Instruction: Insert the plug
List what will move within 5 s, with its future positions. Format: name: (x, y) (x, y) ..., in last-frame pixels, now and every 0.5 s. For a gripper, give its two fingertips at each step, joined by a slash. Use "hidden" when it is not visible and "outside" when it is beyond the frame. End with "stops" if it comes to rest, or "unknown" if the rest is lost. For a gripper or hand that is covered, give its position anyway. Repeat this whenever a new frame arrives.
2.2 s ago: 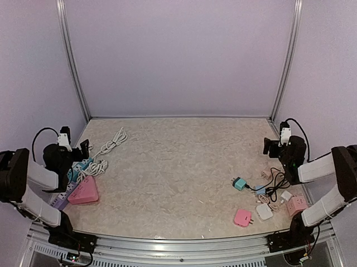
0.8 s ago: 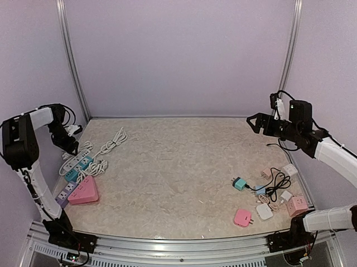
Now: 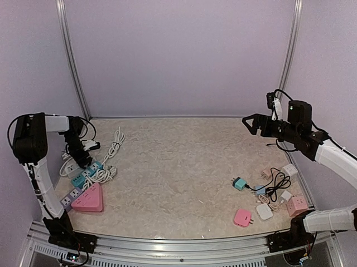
white power strip: (78, 166) (79, 166) (75, 148) (93, 102) (139, 140) (167, 180) (164, 181) stops
white cube plug adapter: (289, 171) (289, 171) (289, 171) (289, 171) (289, 171) (289, 171) (289, 171) (289, 171) (289, 171) (291, 164) (258, 100)
robot's left gripper: (81, 161)/(88, 170) (78, 161)/(83, 167) (78, 157)/(82, 161) (84, 85)/(90, 93) (157, 145)/(158, 155) (170, 170)/(170, 183) (168, 155)/(170, 172) (104, 120)/(113, 129) (97, 126)/(106, 135) (98, 126)/(106, 135) (97, 106)/(106, 117)
robot's right gripper: (243, 120)/(259, 122) (239, 121)/(255, 122) (240, 121)/(256, 123) (240, 120)/(256, 123) (241, 122)/(257, 126) (241, 126)/(258, 130) (243, 129)/(261, 134) (270, 135)/(288, 142) (285, 164)/(301, 174) (287, 168)/(296, 174) (255, 89)/(268, 95)

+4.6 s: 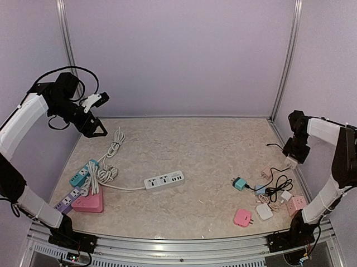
white cube plug adapter: (291, 162) (246, 77) (207, 73) (168, 70) (159, 69) (159, 67) (159, 66) (161, 68) stops
robot's left gripper: (97, 124)/(106, 134) (107, 96)/(115, 112) (141, 71)/(152, 94) (144, 71)/(156, 93) (153, 66)/(165, 89) (152, 62)/(166, 83) (154, 69)/(158, 75) (141, 58)/(155, 79) (146, 63)/(156, 87) (150, 64)/(161, 90) (157, 68)/(164, 85)
robot's right gripper: (288, 156)/(298, 162) (242, 73)/(254, 80) (169, 65)/(181, 71) (158, 62)/(170, 70) (157, 62)/(167, 70) (159, 60)/(165, 72) (162, 58)/(167, 70) (160, 61)/(166, 73) (159, 65)/(167, 76) (157, 65)/(164, 76) (156, 64)/(162, 76)

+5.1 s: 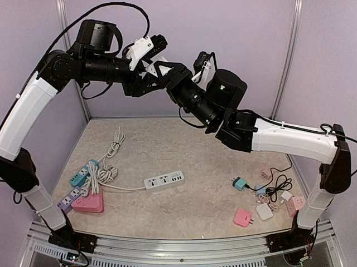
white cube plug adapter: (158, 70) (157, 76) (154, 99) (154, 104) (155, 106) (159, 106) (158, 96) (158, 91) (162, 87) (173, 84) (180, 121)
robot's left gripper: (158, 69)/(165, 84) (157, 74)/(162, 91) (152, 94)/(153, 112) (152, 99)/(152, 118) (151, 95)/(151, 115) (125, 94)/(125, 123) (140, 99)/(143, 111) (144, 100)/(144, 101) (143, 94)/(144, 98) (139, 91)/(140, 96) (113, 139)/(120, 155)
robot's right gripper: (156, 64)/(163, 75) (152, 65)/(165, 80) (163, 70)/(178, 78) (150, 102)/(160, 107) (151, 100)/(156, 107) (159, 104)/(165, 108) (157, 94)/(162, 99) (157, 89)/(162, 93) (161, 84)/(167, 87) (167, 79)/(175, 82) (167, 123)/(181, 123)

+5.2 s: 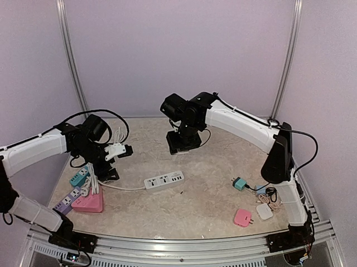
white power strip: (164, 181) (164, 181) (170, 185) (173, 185) (173, 185) (173, 184) (173, 184) (173, 184) (173, 184) (173, 184) (179, 184)
white cube plug adapter: (182, 147) (186, 159) (194, 161) (188, 163) (180, 172) (173, 178) (173, 175) (176, 174) (175, 176) (175, 177) (181, 179)
robot's left gripper: (114, 162)/(118, 178) (129, 180)/(128, 190) (133, 195)/(133, 196) (139, 187)/(134, 203) (111, 150)/(114, 167) (107, 152)/(110, 167) stops
robot's right gripper: (172, 151)/(186, 149) (177, 159)/(191, 155) (185, 161)/(199, 157) (183, 165)/(197, 160) (171, 172)/(184, 168) (165, 178)/(178, 173) (166, 174)/(179, 169) (168, 173)/(181, 168) (169, 178)/(182, 173) (168, 177)/(181, 172) (171, 179)/(184, 175)

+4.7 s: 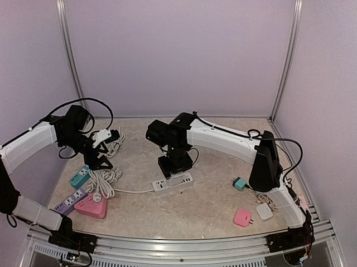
white power strip: (173, 184) (184, 185) (192, 187) (196, 188) stops
white cube plug adapter: (175, 178) (187, 179) (194, 181) (197, 182) stops
robot's right gripper: (169, 177)/(182, 173) (178, 180)/(191, 175) (192, 185)/(205, 179) (193, 185)/(206, 180) (192, 186)/(205, 182) (192, 186)/(205, 182) (190, 186)/(209, 179) (183, 175)/(206, 166) (199, 164)/(199, 164) (199, 178)/(199, 178) (186, 150)/(190, 149)

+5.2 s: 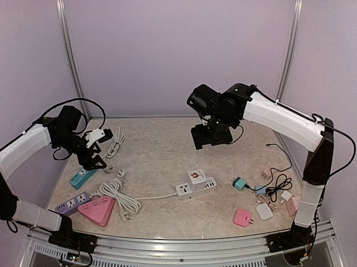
small pale pink plug: (267, 174) (267, 174) (267, 173) (266, 173) (265, 172) (268, 172) (264, 172) (221, 100) (165, 68) (139, 58) (137, 58)
robot's left gripper: (100, 152)/(105, 166) (98, 151)/(104, 166) (98, 154)/(104, 169) (98, 155)/(104, 170) (97, 154)/(104, 169) (97, 154)/(104, 169) (96, 154)/(103, 169) (88, 116)/(95, 131) (84, 86)/(93, 107) (106, 61)/(118, 83) (124, 57)/(135, 78)
robot's right gripper: (197, 146)/(216, 142) (249, 160)/(260, 164) (266, 169)/(277, 173) (265, 156)/(276, 160) (261, 166)/(269, 170) (264, 166)/(275, 172) (263, 170)/(270, 174) (223, 99)/(232, 101) (152, 64)/(164, 66) (131, 55)/(142, 60) (129, 57)/(137, 63)

